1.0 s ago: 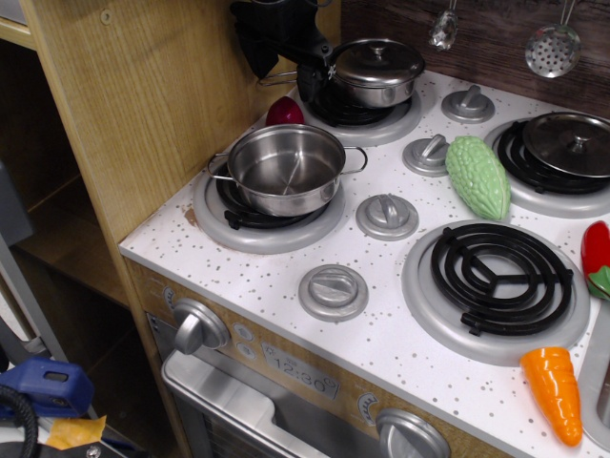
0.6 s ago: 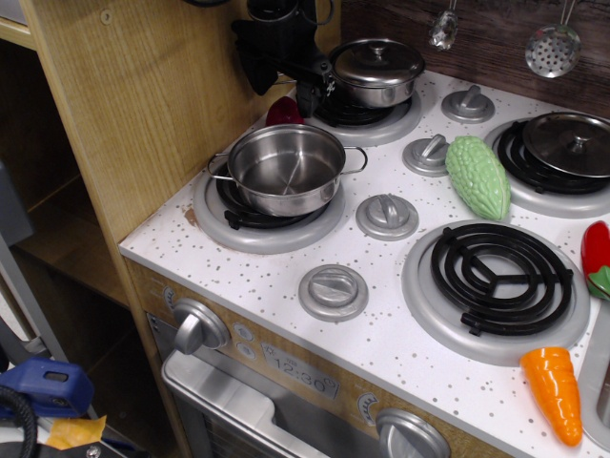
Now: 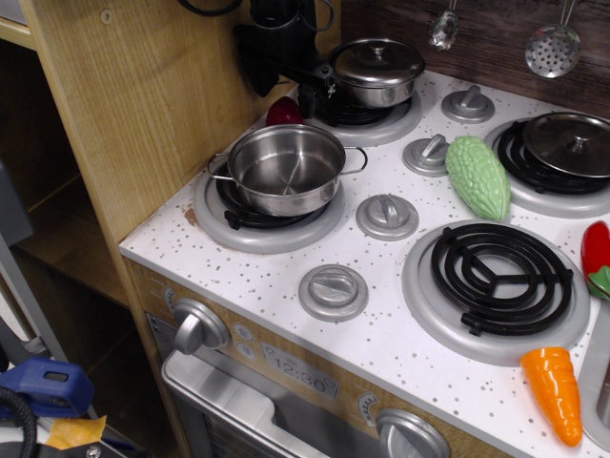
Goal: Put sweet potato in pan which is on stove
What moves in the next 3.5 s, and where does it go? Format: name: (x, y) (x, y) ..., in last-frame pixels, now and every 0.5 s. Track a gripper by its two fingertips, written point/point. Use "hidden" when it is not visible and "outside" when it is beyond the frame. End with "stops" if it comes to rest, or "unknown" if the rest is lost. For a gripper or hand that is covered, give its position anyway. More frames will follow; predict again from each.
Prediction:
dark red sweet potato: (285, 117) (286, 118) (288, 119) (285, 120) (282, 87) (292, 71) (297, 94) (299, 126)
black robot gripper: (262, 95)/(307, 117) (268, 107)/(310, 127) (273, 115)/(312, 133) (271, 113)/(309, 130) (268, 72)/(306, 93) (277, 56)/(321, 77) (280, 79)/(330, 100) (279, 112)/(330, 128)

